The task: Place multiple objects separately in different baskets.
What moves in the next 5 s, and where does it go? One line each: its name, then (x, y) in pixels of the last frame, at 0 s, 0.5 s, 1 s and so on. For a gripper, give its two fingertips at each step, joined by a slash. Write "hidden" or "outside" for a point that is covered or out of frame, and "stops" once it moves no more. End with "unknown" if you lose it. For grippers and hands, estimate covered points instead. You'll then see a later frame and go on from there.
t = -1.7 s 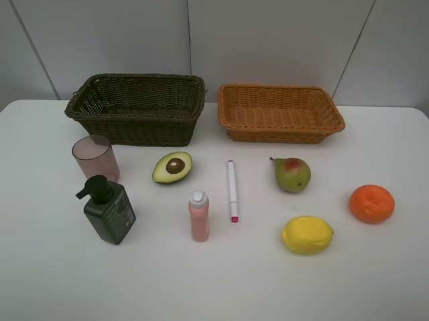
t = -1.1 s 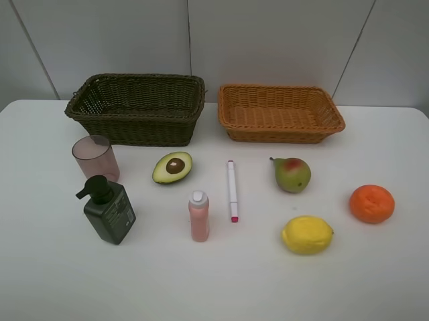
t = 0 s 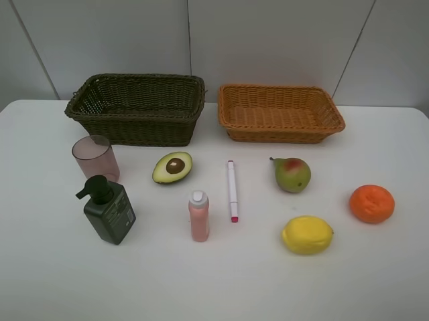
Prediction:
orange tangerine: (371, 204) (371, 204) (371, 204) (371, 204) (371, 204) (371, 204) (371, 204) (371, 197) (370, 164) (370, 131) (336, 98)
black robot gripper: outside outside outside (382, 177)/(407, 177) (360, 185)/(411, 191) (354, 193)/(409, 199) (350, 200)/(400, 205) (346, 199)/(392, 203) (346, 166)/(389, 169) (345, 134)/(386, 135) (315, 101)/(350, 101)

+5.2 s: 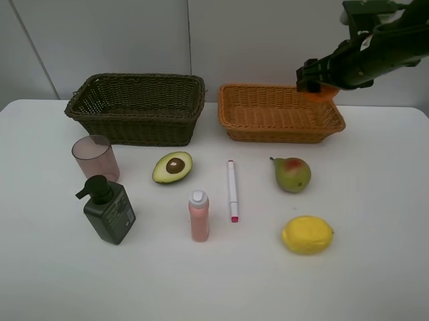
orange tangerine: (320, 88) (302, 95) (296, 98) (269, 100) (243, 102) (237, 104) stops
black robot gripper: (300, 90)/(333, 90) (284, 100)/(318, 98) (278, 102)/(312, 100) (277, 103)/(316, 100) (276, 103)/(319, 100) (276, 105)/(322, 102) (283, 107)/(326, 104) (286, 122)/(332, 121) (271, 148)/(314, 143) (271, 175)/(314, 169) (273, 185)/(314, 178)

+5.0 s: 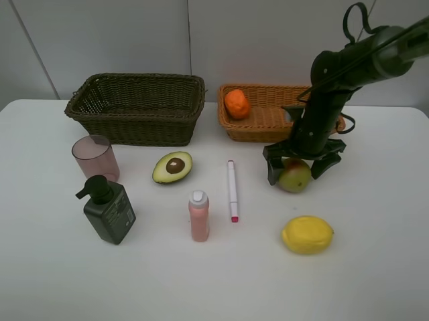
green and red pear: (293, 175) (296, 174) (298, 148) (300, 122) (302, 97) (295, 73) (285, 87) (280, 94) (274, 101) (270, 105) (270, 105)
black robot gripper: (272, 185)/(314, 179) (278, 183)/(312, 176) (278, 158)/(315, 150) (279, 133)/(318, 124) (280, 108)/(321, 98) (275, 84)/(312, 72) (268, 97)/(301, 84) (265, 105)/(298, 91) (265, 109)/(301, 95) (267, 111)/(305, 97) (268, 113)/(307, 101)

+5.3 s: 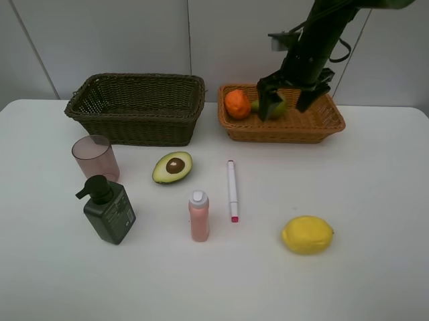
yellow lemon: (307, 235) (307, 235) (307, 235) (307, 235) (307, 235) (307, 235) (307, 235) (308, 234) (309, 233) (310, 233) (302, 199)
black robot gripper: (263, 121)/(300, 112) (282, 158)/(322, 145) (301, 195)/(343, 179) (314, 223)/(337, 202) (314, 235)/(328, 212) (308, 246)/(323, 222) (302, 255)/(318, 228) (301, 257)/(317, 228) (303, 256)/(317, 228) (305, 254)/(318, 227) (297, 220)/(310, 193)

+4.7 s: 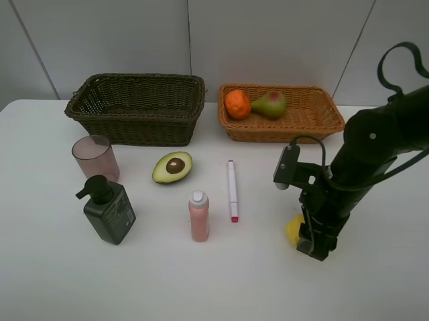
yellow lemon: (310, 233) (297, 180) (293, 105) (307, 100) (317, 95) (317, 95) (316, 96) (312, 101) (309, 106) (307, 109) (307, 109)
black robot gripper: (305, 254)/(318, 227) (292, 201)/(306, 174) (285, 126)/(300, 99) (295, 117)/(312, 97) (302, 110)/(320, 95) (299, 108)/(320, 96) (297, 106)/(321, 96) (297, 102)/(323, 96) (297, 99)/(326, 96) (297, 79)/(332, 80) (291, 47)/(337, 52)

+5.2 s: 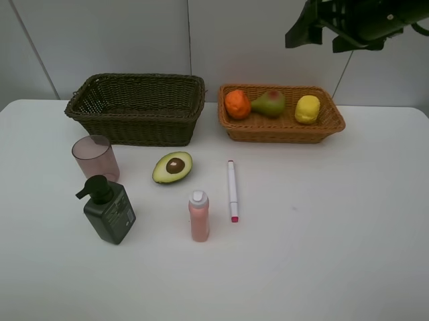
white marker with pink ends: (233, 191) (233, 191) (233, 191) (233, 191) (233, 191) (233, 191) (233, 191) (243, 189) (247, 186) (249, 171) (254, 145)
black robot gripper: (287, 47)/(334, 51) (254, 100)/(304, 96) (221, 151)/(267, 143) (220, 166)/(265, 157) (219, 180)/(263, 172) (219, 193)/(262, 184) (227, 201)/(268, 185) (243, 200)/(262, 190) (247, 197)/(255, 193) (250, 183)/(258, 178) (255, 159)/(263, 154)

